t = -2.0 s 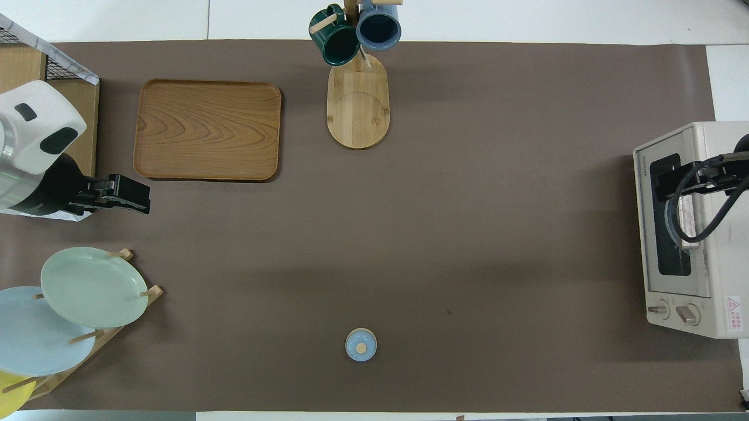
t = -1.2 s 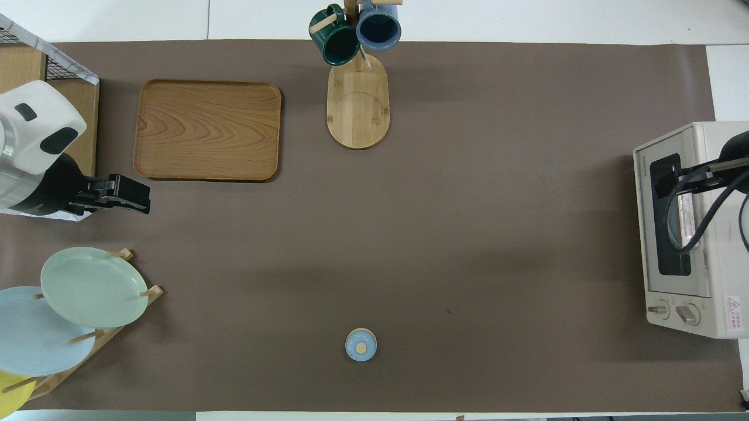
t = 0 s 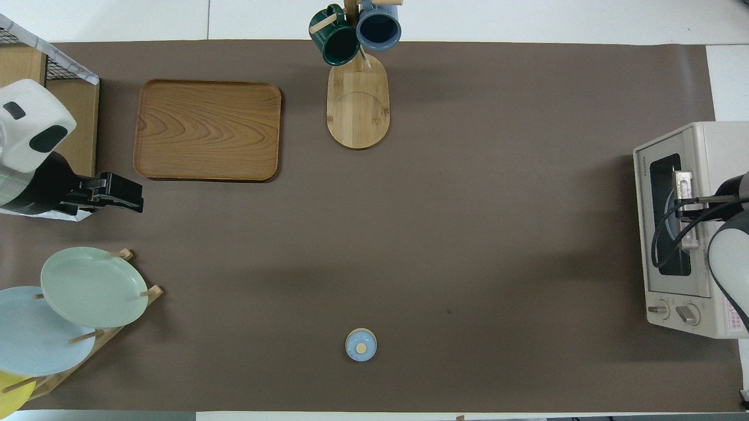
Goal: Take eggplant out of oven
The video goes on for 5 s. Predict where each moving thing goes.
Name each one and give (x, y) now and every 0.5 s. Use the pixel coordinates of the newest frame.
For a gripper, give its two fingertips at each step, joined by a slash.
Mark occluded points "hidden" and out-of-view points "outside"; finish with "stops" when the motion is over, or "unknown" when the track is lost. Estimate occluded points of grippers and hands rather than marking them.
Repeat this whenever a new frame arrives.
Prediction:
toaster oven door: (672, 215) (670, 215) (644, 215) (613, 219) (605, 220) stops
light blue plate: hidden hidden hidden hidden hidden hidden hidden hidden (651, 209) hidden (401, 230)
robot's left gripper: (136, 204)/(74, 207) (136, 204)/(74, 207) (136, 204)/(74, 207) (136, 198)/(74, 201) (136, 196)/(74, 199) (136, 194)/(74, 198) (136, 194)/(74, 197) (137, 194)/(75, 197) (137, 193)/(75, 196) (137, 193)/(75, 196) (133, 187)/(71, 191)
robot's right gripper: (686, 216)/(685, 216) (681, 219)/(680, 219) (631, 214)/(631, 214) (573, 204)/(572, 204) (558, 207)/(558, 207) (560, 206)/(552, 206) (616, 216)/(597, 217) (615, 221)/(597, 222) (605, 219)/(603, 220) (480, 209)/(479, 209) (364, 227)/(363, 227)

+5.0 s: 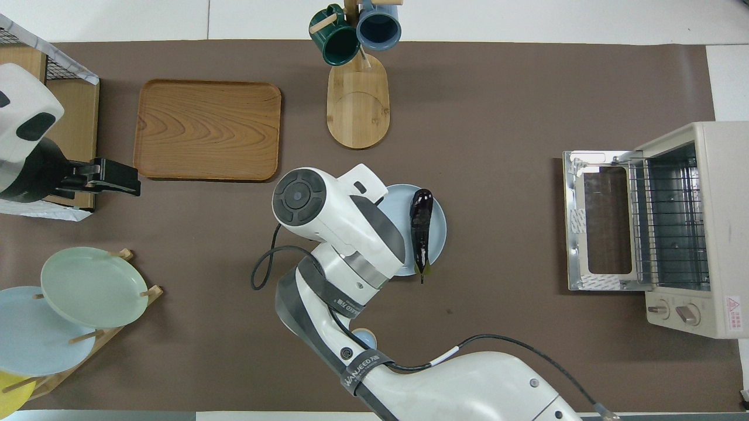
toaster oven door: (605, 220) (605, 220) (605, 220) (605, 220) (605, 220) (605, 220) hidden hidden (655, 214) stops
light blue plate: (401, 230) (366, 233) stops
dark purple eggplant: (421, 232) (378, 236) (368, 234) hidden (367, 234) (367, 234) (367, 234) (367, 234) (367, 234) (350, 225) (251, 157)
robot's left gripper: (133, 187)/(70, 190) (129, 182)/(67, 186) (130, 175)/(69, 180) (149, 167)/(91, 171) (336, 187)/(287, 184) (392, 218)/(350, 210) (392, 226)/(352, 216) (394, 233)/(355, 223) (387, 231)/(360, 225) (367, 217)/(352, 214) (265, 147)/(248, 149)
robot's right gripper: (361, 229)/(360, 229) (325, 229)/(324, 229) (334, 221)/(321, 219) (442, 186)/(441, 186) (522, 205)/(521, 205) (554, 209)/(553, 209) (573, 204)/(573, 204) (654, 195)/(654, 196) (678, 207)/(678, 207) (600, 204)/(599, 204) (617, 217)/(616, 217)

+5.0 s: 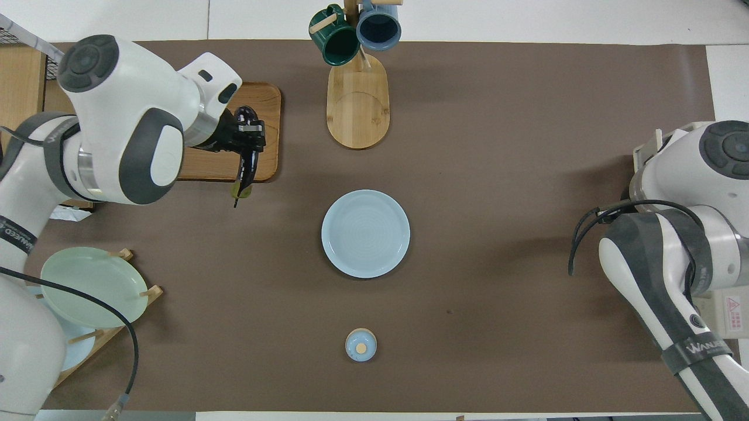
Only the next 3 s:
toaster oven door: (655, 214) (669, 215) stops
dark purple eggplant: (246, 153) (206, 134) stops
robot's left gripper: (259, 145)/(243, 147) (207, 122)/(192, 125) (213, 121)/(198, 123) (213, 112)/(175, 117) (149, 124)/(97, 129) (114, 189)/(53, 194) (111, 208)/(48, 212)
robot's right gripper: (618, 217)/(617, 217) (646, 217)/(646, 218) (666, 217)/(665, 217) (667, 204)/(648, 207) (683, 196)/(627, 206) (711, 184)/(650, 192) (726, 192)/(664, 199)

